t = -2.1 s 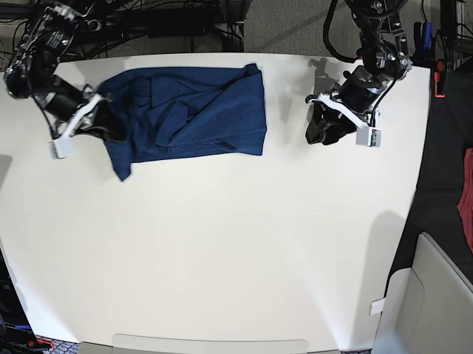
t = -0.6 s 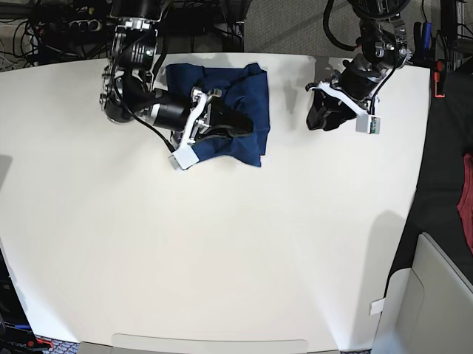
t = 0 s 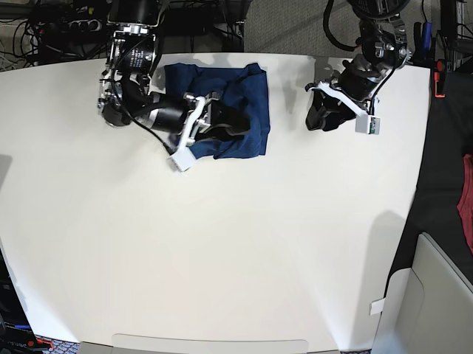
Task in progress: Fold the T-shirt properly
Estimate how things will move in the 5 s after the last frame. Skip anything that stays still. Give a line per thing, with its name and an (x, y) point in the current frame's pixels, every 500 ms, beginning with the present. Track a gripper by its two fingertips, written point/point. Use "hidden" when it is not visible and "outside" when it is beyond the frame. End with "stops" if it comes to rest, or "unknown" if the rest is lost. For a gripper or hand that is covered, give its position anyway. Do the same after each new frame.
navy blue T-shirt: (217, 112) (217, 112) (217, 112) (227, 108) (236, 103) stops
robot's left gripper: (322, 128)/(310, 127) (292, 141)/(278, 134) (269, 130)/(256, 121) (306, 138)/(293, 132) (312, 135)/(298, 130) (264, 114)/(251, 103) (232, 117)/(221, 103) (229, 122)/(218, 108) (217, 114)/(208, 99) (219, 116)/(211, 104) (222, 105)/(219, 101)
robot's right gripper: (243, 123)/(233, 131) (142, 151)/(127, 158) (184, 134)/(170, 148) (218, 116)/(208, 132) (211, 129)/(201, 144) (184, 148)/(171, 162) (164, 157)/(150, 168) (152, 160)/(137, 170) (153, 161)/(138, 171) (147, 165)/(132, 174) (146, 165)/(131, 174)

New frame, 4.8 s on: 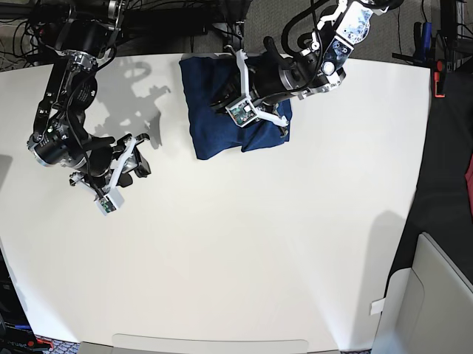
robot's left gripper: (217, 110)/(215, 106) (241, 103)/(238, 99) (249, 103)/(246, 99) (223, 112)/(211, 96) (226, 119)/(215, 104) (221, 106)/(212, 91) (234, 100)/(232, 97) (262, 81)/(260, 78) (272, 86)/(265, 79) (283, 86)/(275, 79) (279, 94)/(268, 85)
robot's right gripper: (146, 165)/(131, 174) (145, 165)/(129, 174) (149, 165)/(134, 174) (172, 163)/(157, 174) (167, 161)/(152, 171) (166, 163)/(151, 173) stops

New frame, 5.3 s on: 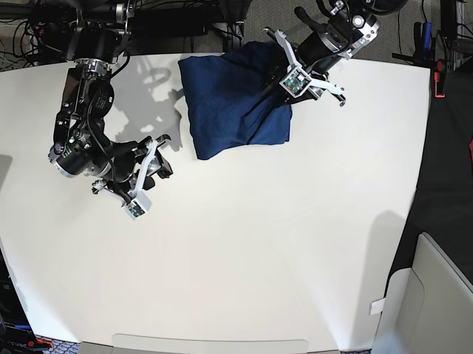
navy blue T-shirt: (236, 99) (237, 98) (238, 97) (276, 113) (273, 114) (270, 114) (270, 114) (268, 116) (261, 129) (249, 135) (247, 136)
robot's left gripper: (278, 104)/(265, 93) (246, 106)/(234, 92) (238, 119)/(228, 105) (298, 144)/(286, 134) (250, 121)/(239, 109) (233, 107)/(225, 93) (272, 90)/(262, 78) (272, 85)/(268, 80) (274, 115)/(271, 111) (289, 139)/(285, 135) (298, 137)/(295, 133)
robot's right gripper: (167, 166)/(153, 176) (167, 168)/(152, 179) (167, 167)/(153, 177) (168, 168)/(153, 178) (180, 179)/(165, 190) (225, 193)/(211, 205) (266, 195)/(260, 209) (261, 167)/(260, 170) (229, 147)/(228, 150) (200, 120)/(199, 123) (182, 130)/(180, 133)

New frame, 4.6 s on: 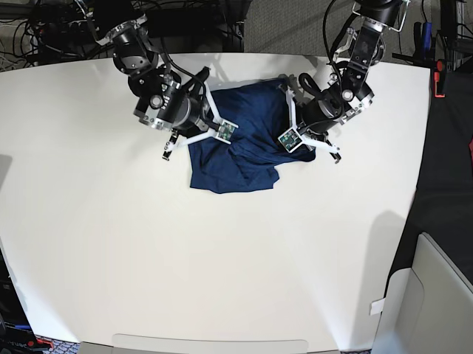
navy blue T-shirt: (247, 136) (248, 136) (248, 136) (249, 136) (249, 136) (249, 136) (249, 136) (249, 136) (248, 136) (243, 141) (239, 145)
robot's left gripper: (290, 142)/(287, 138) (297, 137)/(293, 132) (302, 131)/(298, 127) (302, 131)/(298, 127) (304, 130)/(300, 125) stops
robot's right gripper: (198, 115)/(197, 118) (183, 136)/(181, 139) (237, 147)/(235, 150) (224, 179)/(223, 182) (222, 171)/(212, 189) (216, 164)/(208, 183) (228, 153)/(222, 171) (225, 153)/(220, 168) (209, 183)/(208, 185) (177, 203)/(175, 205) (172, 198)/(158, 212)

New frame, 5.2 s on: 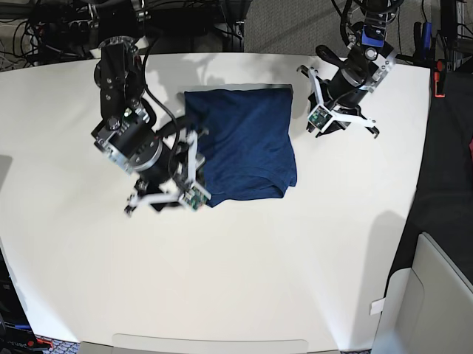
navy blue T-shirt: (239, 145) (239, 145) (234, 149) (183, 174) (151, 190) stops
robot's left gripper: (319, 133)/(315, 129) (350, 138)/(345, 135) (378, 145)/(372, 143) (383, 145)/(377, 143) (390, 143)/(384, 142) (388, 136)/(382, 134) (411, 94)/(406, 94) (396, 39)/(395, 39) outside outside outside
robot's right gripper: (194, 183)/(179, 199) (247, 136)/(239, 150) (235, 127)/(231, 133) (180, 155)/(176, 161) (159, 175)/(155, 180) (158, 166)/(153, 171) (125, 80)/(120, 83) outside outside outside outside

